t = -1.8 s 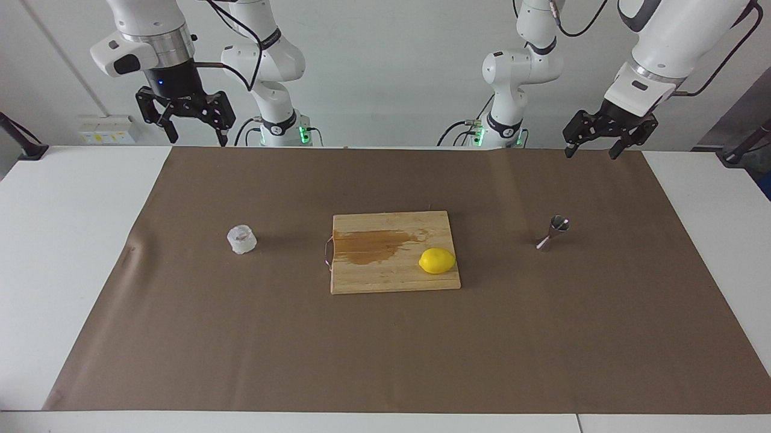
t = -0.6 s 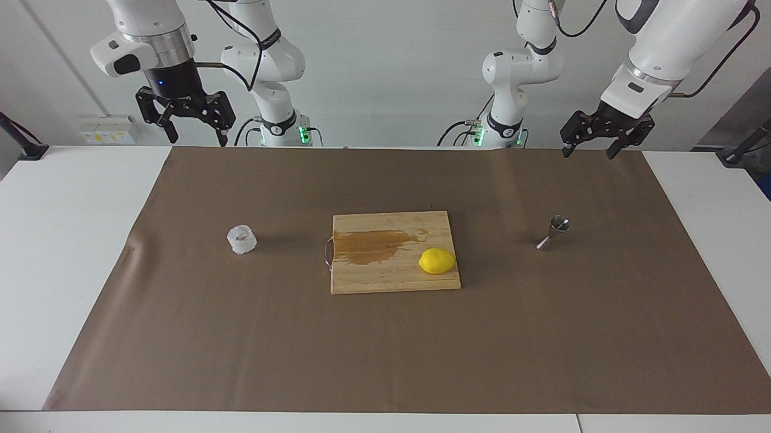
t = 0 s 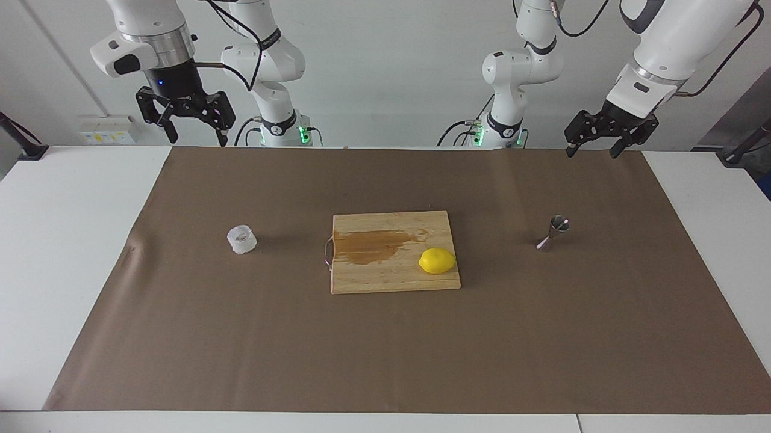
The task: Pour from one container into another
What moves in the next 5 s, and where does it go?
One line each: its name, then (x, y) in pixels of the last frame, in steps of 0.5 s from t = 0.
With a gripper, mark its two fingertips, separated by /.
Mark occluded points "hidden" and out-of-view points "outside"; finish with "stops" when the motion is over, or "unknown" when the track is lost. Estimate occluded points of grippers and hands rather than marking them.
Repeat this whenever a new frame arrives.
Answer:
robot's left gripper: (572, 153)/(612, 154) (566, 154)/(603, 153) (572, 185)/(603, 176) (581, 207)/(590, 185) (590, 220)/(575, 192) (590, 228)/(565, 202) (585, 229)/(558, 205) (582, 236)/(554, 213) (578, 239)/(550, 217) stops
robot's right gripper: (176, 140)/(223, 143) (176, 140)/(223, 143) (176, 140)/(223, 143) (176, 140)/(223, 143) (176, 140)/(223, 143) (177, 140)/(223, 143) (184, 161)/(229, 164) (188, 161)/(233, 163) (187, 160)/(232, 161) stops

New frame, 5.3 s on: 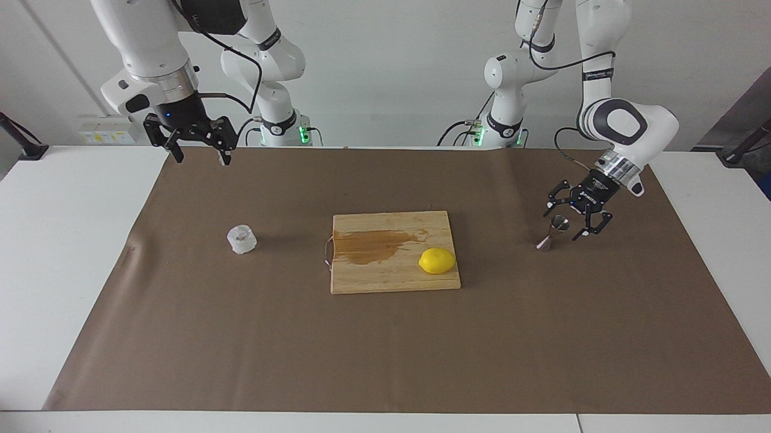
metal jigger: (552, 233) (552, 234) (553, 236) (531, 234) (495, 227) (425, 228) (381, 226) (362, 227) stops
robot's left gripper: (575, 240)/(548, 218) (571, 239)/(549, 222) (566, 239)/(550, 226) (549, 238)/(534, 224) (508, 227)/(493, 210) (432, 232)/(419, 216) (386, 228)/(372, 214) (366, 231)/(354, 218) (361, 231)/(349, 219) (369, 234)/(347, 211) (382, 232)/(357, 207)

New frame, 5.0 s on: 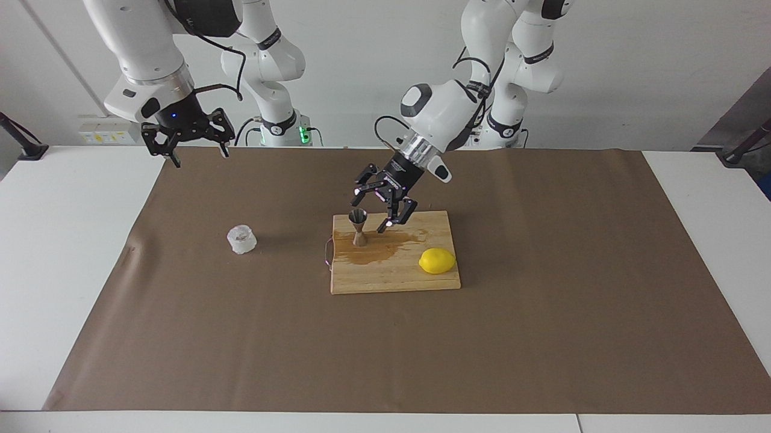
small clear cup: (242, 239) (242, 239) (242, 239) (242, 239) (242, 239) (242, 239) (245, 237) (257, 234) (287, 226) (315, 222) (331, 220)
robot's left gripper: (380, 231)/(355, 207) (432, 252)/(407, 224) (482, 266)/(465, 237) (527, 271)/(532, 249) (585, 268)/(605, 253) (620, 241)/(653, 233) (598, 185)/(640, 183) (586, 180)/(628, 179) (578, 176)/(618, 174) stops
robot's right gripper: (180, 164)/(225, 154) (179, 178)/(216, 157) (202, 201)/(225, 173) (213, 230)/(224, 203) (230, 246)/(236, 220) (239, 253)/(244, 227) (248, 249)/(252, 235) (259, 247)/(263, 233) (288, 242)/(294, 226) (312, 238)/(317, 222) (322, 236)/(325, 221)

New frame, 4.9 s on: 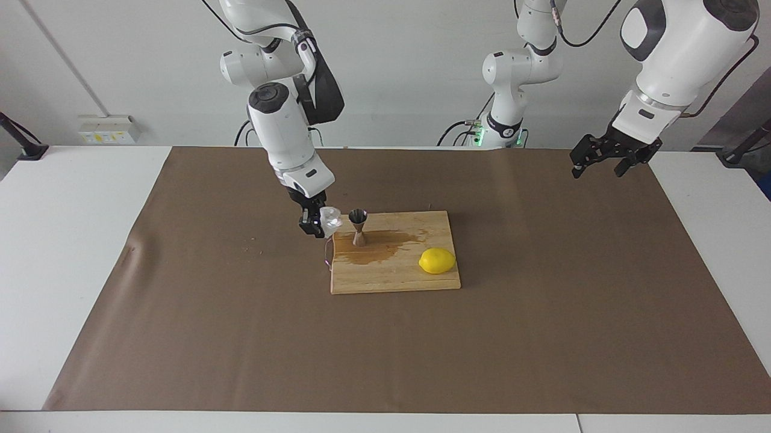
small clear cup: (329, 220) (338, 218) (339, 216) (341, 213) (341, 211) stops
robot's right gripper: (321, 236)/(324, 222) (330, 233)/(333, 219) (335, 230)/(336, 218) (333, 227)/(333, 215) (336, 223)/(336, 212) (335, 220)/(335, 210) stops

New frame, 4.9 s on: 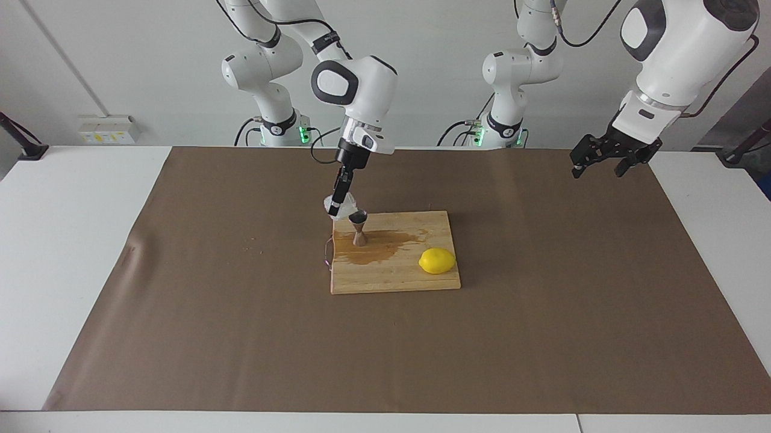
small clear cup: (341, 206) (342, 205) (343, 204) (344, 204) (340, 205) (334, 209) (318, 216) (290, 225) (270, 230) (259, 232) (247, 234)
robot's right gripper: (333, 215)/(335, 208) (334, 215)/(335, 208) (336, 214)/(339, 207) (335, 214)/(340, 207) (330, 216)/(337, 206) (324, 220)/(331, 208) (310, 229)/(317, 216) (284, 240)/(290, 226) (264, 244)/(270, 231) (248, 248)/(254, 235) (244, 249)/(254, 227)

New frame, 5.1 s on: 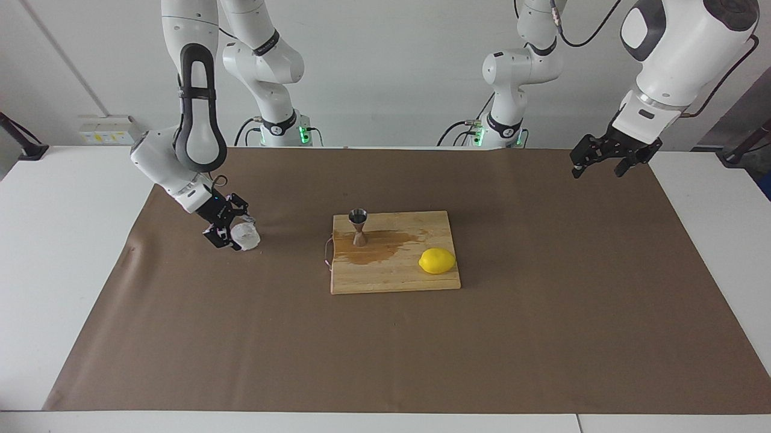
robot's right gripper: (240, 248)/(252, 225) (221, 247)/(237, 223) (194, 239)/(213, 215) (160, 223)/(189, 197) (154, 209)/(192, 185) (160, 209)/(207, 190) (179, 195)/(227, 187) (201, 169)/(248, 170) (203, 164)/(249, 166) (194, 159)/(239, 163) (191, 153)/(235, 157)

